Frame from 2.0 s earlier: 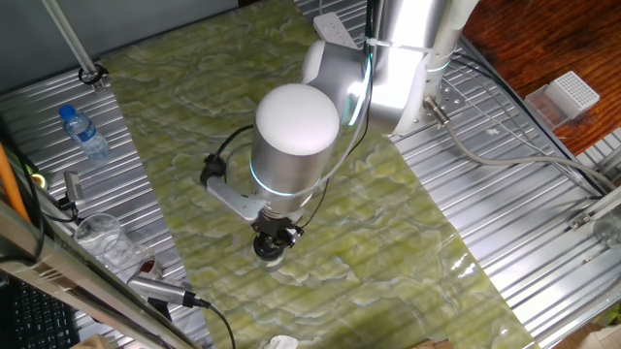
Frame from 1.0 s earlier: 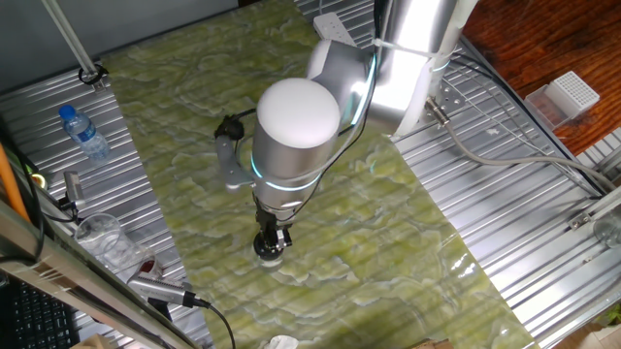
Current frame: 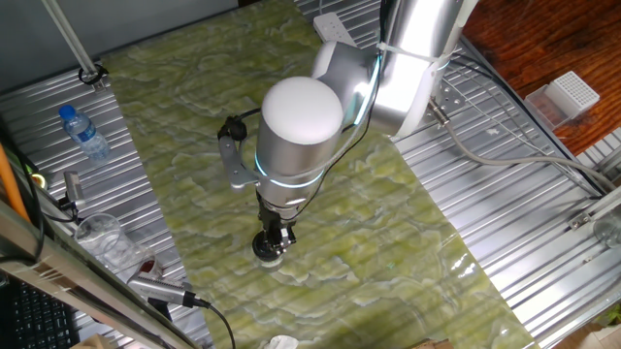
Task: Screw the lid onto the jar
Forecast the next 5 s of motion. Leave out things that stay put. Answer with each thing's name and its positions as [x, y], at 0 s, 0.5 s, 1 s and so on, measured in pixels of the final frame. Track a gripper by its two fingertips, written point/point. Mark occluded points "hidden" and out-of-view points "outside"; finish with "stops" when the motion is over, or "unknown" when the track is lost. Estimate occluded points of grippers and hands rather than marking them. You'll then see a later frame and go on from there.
gripper: [274, 245]/[269, 232] [278, 249]/[266, 224] [277, 245]/[266, 226] [275, 240]/[268, 231] [279, 243]/[263, 228] [287, 243]/[257, 225] [280, 239]/[261, 234] [276, 242]/[257, 240] stops

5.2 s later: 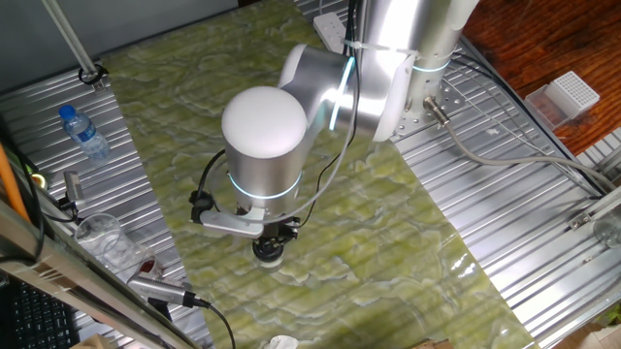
gripper: [273, 243]/[261, 241] [272, 244]/[262, 241] [271, 244]/[261, 238] [269, 244]/[261, 237] [268, 245]/[262, 236] [266, 245]/[263, 235] [266, 245]/[264, 235] [267, 248]/[264, 235] [269, 252]/[261, 226] [269, 251]/[260, 222] [267, 244]/[261, 228]

